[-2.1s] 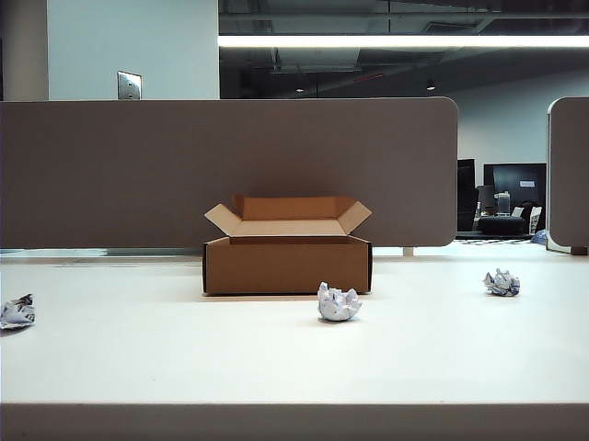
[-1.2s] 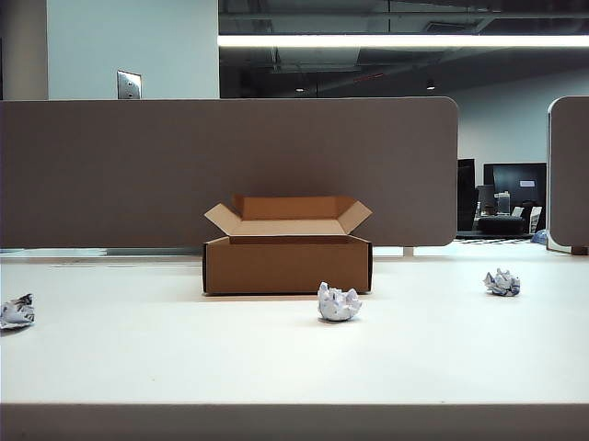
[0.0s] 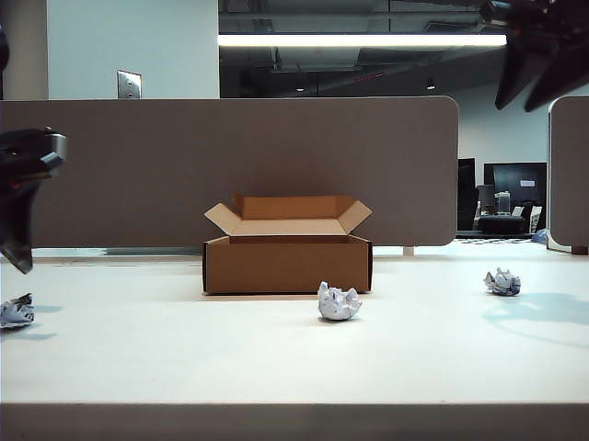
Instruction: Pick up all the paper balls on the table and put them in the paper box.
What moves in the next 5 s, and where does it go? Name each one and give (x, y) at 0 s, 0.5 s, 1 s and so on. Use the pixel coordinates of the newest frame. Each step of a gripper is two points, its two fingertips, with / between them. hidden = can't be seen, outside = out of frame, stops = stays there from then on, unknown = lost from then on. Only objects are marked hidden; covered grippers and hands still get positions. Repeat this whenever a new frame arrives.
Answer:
crumpled paper ball with dark print: (16, 312) (16, 312) (17, 310) (49, 263) (182, 160) (228, 175) hidden hidden hidden hidden hidden
crumpled paper ball with blue print: (502, 283) (502, 283) (502, 283) (502, 283) (502, 283) (500, 282) (500, 281) (475, 264) (366, 176) (343, 183) hidden
robot's left gripper: outside/(26, 274) outside/(19, 308) outside/(32, 328) (53, 272)/(56, 272) (188, 164)/(190, 164) (237, 184)/(245, 181) (233, 189)/(254, 181) (233, 187)/(253, 180) (222, 163)/(239, 158) (204, 105)/(216, 101) (165, 88)/(176, 84)
robot's right gripper: (500, 108)/(529, 110) (505, 142)/(535, 142) (510, 176)/(540, 173) (488, 257)/(526, 251) (488, 277)/(527, 272) (487, 287)/(526, 285) (491, 290)/(513, 289) (485, 268)/(489, 268) (347, 151)/(350, 153) (327, 215)/(347, 223) (336, 191)/(365, 203)

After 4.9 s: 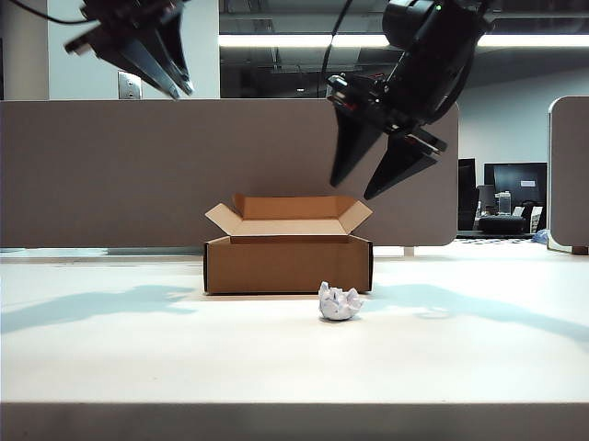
white crumpled paper ball: (339, 303) (339, 303) (339, 303) (339, 303) (338, 303) (334, 304) (292, 223) hidden hidden hidden hidden
robot's left gripper: (173, 95)/(184, 90) (94, 23)/(98, 21) outside outside outside outside outside outside outside outside outside
robot's right gripper: (333, 188)/(365, 200) (327, 201)/(361, 213) (316, 202)/(350, 212) (324, 260)/(376, 263) (315, 307)/(364, 309) (328, 314)/(345, 314) (285, 244)/(295, 245) (275, 160)/(297, 163) (279, 156)/(312, 161) outside outside

